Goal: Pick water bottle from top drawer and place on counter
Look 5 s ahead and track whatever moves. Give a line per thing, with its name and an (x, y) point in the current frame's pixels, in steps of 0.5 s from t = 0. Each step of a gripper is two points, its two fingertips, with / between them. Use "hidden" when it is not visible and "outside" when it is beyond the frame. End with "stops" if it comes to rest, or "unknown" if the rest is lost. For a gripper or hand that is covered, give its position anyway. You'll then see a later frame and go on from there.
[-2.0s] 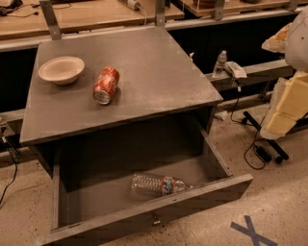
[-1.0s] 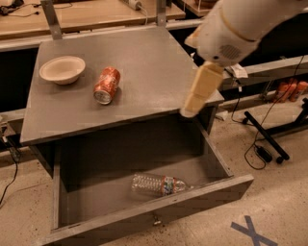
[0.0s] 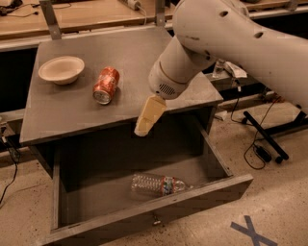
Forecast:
robot gripper with yellow fingers: (140, 134)/(151, 75) (138, 151)/(147, 109) (132, 171)/(137, 160) (137, 176)/(141, 167) (140, 189)/(146, 167) (140, 197)/(149, 162) (142, 197)/(149, 169) (143, 195)/(149, 173) (144, 195)/(149, 175) (146, 193)/(151, 176) (147, 190)/(152, 175)

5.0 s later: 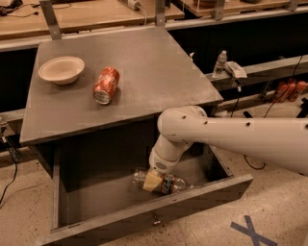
clear plastic water bottle: (162, 183) (160, 168) (154, 146) (155, 123) (160, 97) (168, 82) (168, 75) (164, 83) (164, 83) (163, 88) (162, 87)
robot gripper with yellow fingers: (147, 190)/(152, 175) (145, 175)/(150, 159) (138, 156)/(142, 138) (137, 134)/(142, 114) (143, 107)/(148, 86) (152, 89)/(157, 71) (153, 81)/(157, 65) (149, 89)/(153, 73) (148, 89)/(152, 75) (144, 96)/(152, 68) (141, 100)/(153, 61)

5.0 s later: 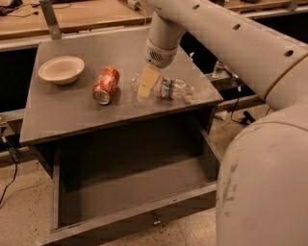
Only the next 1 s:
robot gripper with yellow fingers: (141, 100)/(153, 61) (148, 99)/(161, 57) (155, 98)/(169, 54)

